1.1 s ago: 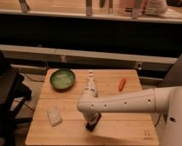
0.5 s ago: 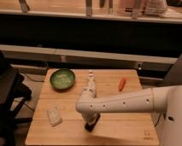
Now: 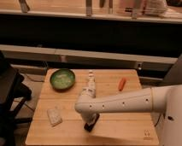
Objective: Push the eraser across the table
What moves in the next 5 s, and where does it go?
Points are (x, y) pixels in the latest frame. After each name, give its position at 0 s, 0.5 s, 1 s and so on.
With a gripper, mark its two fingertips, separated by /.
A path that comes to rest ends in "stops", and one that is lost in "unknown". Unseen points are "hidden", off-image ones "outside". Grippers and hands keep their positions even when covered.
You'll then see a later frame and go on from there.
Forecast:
black eraser: (92, 123) (91, 123) (89, 123) (88, 123) (88, 123) (87, 123) stops
robot's right gripper: (89, 123)/(88, 122) (88, 123)/(88, 122) (87, 123)/(86, 121) (86, 123)/(85, 122) (85, 123)/(85, 122) (84, 123)/(84, 122) (84, 123)/(84, 122) (83, 123)/(83, 122) (83, 122)/(83, 121) stops

